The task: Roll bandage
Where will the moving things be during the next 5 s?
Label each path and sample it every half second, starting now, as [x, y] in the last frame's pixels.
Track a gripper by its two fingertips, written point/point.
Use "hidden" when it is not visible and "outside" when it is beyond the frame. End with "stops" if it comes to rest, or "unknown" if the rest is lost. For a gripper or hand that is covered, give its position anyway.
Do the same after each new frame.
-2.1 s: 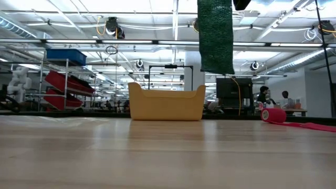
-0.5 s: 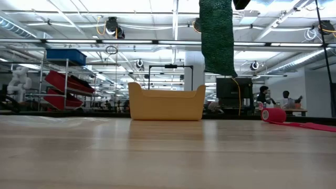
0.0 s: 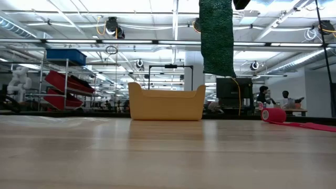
green bandage: [216, 28] [214, 23] [211, 20] [212, 18] [213, 17] [213, 17] [222, 10] hidden hidden hidden hidden
robot's left gripper: outside outside outside outside outside/[189, 1] outside outside outside outside outside outside

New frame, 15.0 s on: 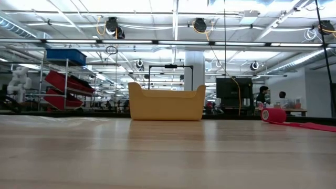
green bandage: hidden hidden hidden hidden [209, 1] [198, 3] [200, 3] [201, 1] [202, 1] hidden hidden

